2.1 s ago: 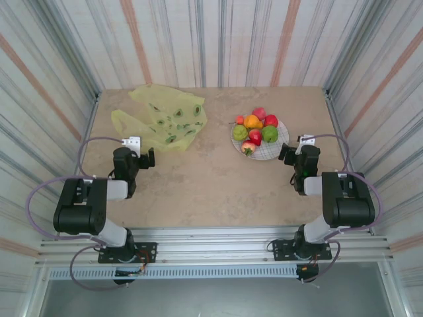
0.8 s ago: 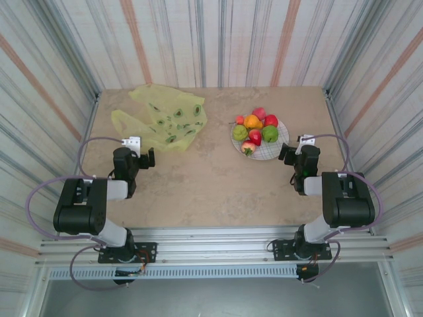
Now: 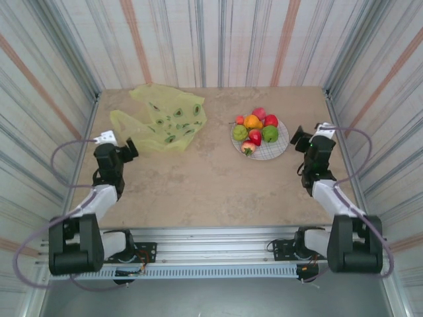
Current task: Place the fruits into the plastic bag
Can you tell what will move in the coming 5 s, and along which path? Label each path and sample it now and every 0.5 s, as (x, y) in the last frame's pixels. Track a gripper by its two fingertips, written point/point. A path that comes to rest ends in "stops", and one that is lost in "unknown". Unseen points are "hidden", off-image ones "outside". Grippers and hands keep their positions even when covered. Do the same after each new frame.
yellow plastic bag: (164, 119) (164, 119) (164, 119) (166, 104) (173, 102) (182, 123) (178, 129) (182, 148) (182, 152) (181, 151) (177, 149)
robot's left gripper: (108, 147)/(130, 139) (128, 147)/(145, 135) (130, 142)/(141, 132) (142, 100)/(142, 100) (165, 96)/(165, 96) (148, 99)/(148, 100) (182, 146)/(182, 146) (180, 170)/(184, 193) (187, 148)/(206, 166) (196, 151)/(210, 167) (192, 151)/(192, 152)
robot's right gripper: (300, 127)/(323, 135) (279, 116)/(300, 125) (245, 127)/(267, 130) (248, 130)/(272, 132) (246, 119)/(269, 120) (246, 121)/(270, 122) (249, 121)/(273, 122) (242, 132)/(265, 132) (244, 136)/(267, 137) (263, 132)/(285, 139) (261, 133)/(282, 140)

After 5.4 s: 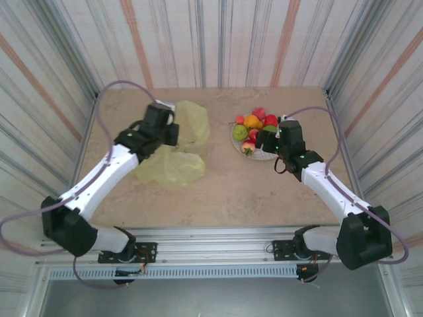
yellow plastic bag: (173, 147) (172, 148) (178, 148) (184, 143) (189, 140) (189, 143) (189, 145) (185, 150) (178, 154) stops
strawberry with pale top: (249, 149) hidden hidden hidden hidden hidden hidden hidden hidden (249, 149) (240, 157)
robot's left gripper: (171, 129)/(171, 129) (170, 131)/(170, 131) (171, 128)/(171, 128) (172, 128)/(172, 127) (154, 129)/(154, 129) (160, 122)/(160, 122) (166, 123)/(166, 123) (168, 126)/(168, 125) stops
robot's right gripper: (257, 135)/(278, 139) (241, 147)/(262, 147) (217, 155)/(233, 155) (209, 148)/(215, 150) (226, 149)/(226, 149) (217, 151)/(223, 152) (220, 148)/(239, 147) (243, 148)/(264, 152) (238, 145)/(259, 150) (241, 145)/(256, 148) (244, 143)/(257, 146)

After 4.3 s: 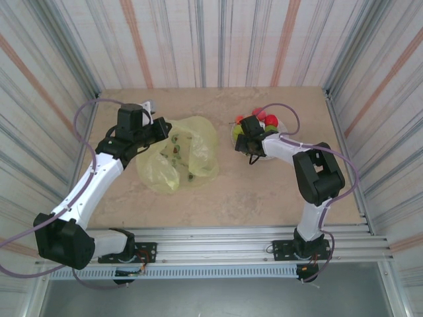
yellow plastic bag: (178, 155) (178, 155) (179, 158) (179, 161) (186, 157) (191, 157) (193, 158) (193, 156) (193, 154) (188, 151) (185, 148)
strawberry with pale top: (249, 149) (249, 149) (228, 171) (208, 193) (206, 163) (207, 156) (204, 158) hidden hidden hidden (168, 159)
robot's left gripper: (170, 126)/(170, 126) (170, 127)/(170, 127) (169, 131)/(169, 131) (174, 134)/(174, 134) (179, 137)/(179, 137) (191, 139)/(191, 139) (197, 141)/(197, 141) (202, 140)/(202, 140) (191, 136)/(191, 136) (181, 135)/(181, 135) (179, 134)/(179, 134)
robot's right gripper: (240, 145)/(257, 148) (243, 146)/(256, 148) (236, 158)/(248, 159) (205, 197)/(214, 192) (200, 165)/(211, 162) (208, 161)/(218, 157) (192, 161)/(201, 157) (181, 157)/(193, 159) (190, 155)/(204, 157) (208, 151)/(223, 147) (237, 138)/(255, 137)

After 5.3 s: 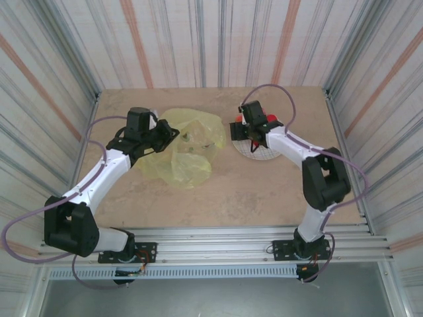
yellow-green pear: hidden (240, 133) (240, 133) (240, 133) (233, 139) (210, 160) (195, 147) (198, 150) (196, 149) hidden hidden
robot's left gripper: (178, 132)/(178, 132) (176, 132)/(176, 132) (176, 132)/(176, 132) (176, 132)/(176, 132) (176, 132)/(176, 132) (177, 131)/(177, 131) (188, 135)/(188, 135) (195, 133)/(195, 133) (196, 134)/(196, 134) (195, 134)/(195, 134) (183, 133)/(183, 133)
robot's right gripper: (232, 131)/(251, 128) (231, 133)/(247, 128) (232, 134)/(246, 130) (232, 133)/(244, 129) (230, 146)/(241, 143) (201, 161)/(211, 157) (193, 148)/(203, 145) (198, 154)/(207, 152) (186, 150)/(198, 152) (182, 148)/(196, 152) (196, 155)/(212, 154)

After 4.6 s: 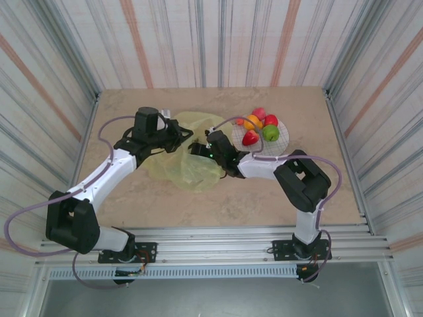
red strawberry: (251, 137) hidden hidden hidden hidden hidden hidden hidden (211, 149) (190, 148) hidden
robot's left gripper: (192, 133)/(192, 133) (181, 132)/(181, 132) (184, 135)/(184, 135) (183, 135)/(183, 135) (182, 135)/(182, 135) (182, 134)/(182, 134) (182, 134)/(182, 134) (182, 134)/(182, 134) (184, 134)/(184, 134) stops
robot's right gripper: (185, 151)/(199, 154) (199, 156)/(215, 153) (223, 145)/(240, 142) (241, 134)/(261, 139) (241, 136)/(260, 141) (243, 137)/(258, 140) (247, 141)/(260, 143) (226, 158)/(239, 158) (200, 150)/(212, 149) (181, 150)/(193, 151) (175, 146)/(189, 148)

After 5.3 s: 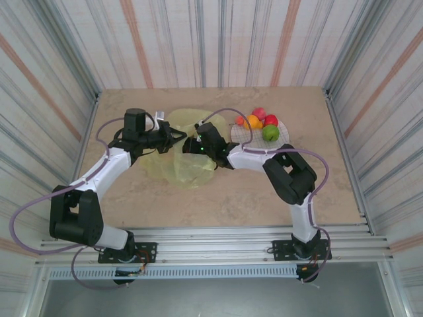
yellow plastic bag: (184, 148) (184, 146) (184, 145) (185, 145) (185, 145) (186, 135) (185, 136) (194, 143) (198, 144) stops
red strawberry: hidden (194, 158) (198, 159) (197, 159) (196, 158) (191, 156) (182, 162) (193, 167) stops
robot's left gripper: (186, 135)/(186, 135) (186, 135)/(186, 135) (185, 135)/(185, 135) (185, 135)/(185, 135) (184, 134)/(184, 134) (170, 125)/(170, 125) (165, 117)/(165, 117) (179, 126)/(179, 126) (180, 127)/(180, 127) stops
robot's right gripper: (178, 145)/(193, 147) (190, 148)/(206, 150) (204, 157)/(218, 156) (211, 160)/(223, 163) (215, 156)/(215, 156) (208, 141)/(208, 141) (208, 141)/(208, 141) (219, 149)/(230, 150) (249, 135)/(270, 137) (261, 137)/(283, 138) (260, 135)/(278, 134)

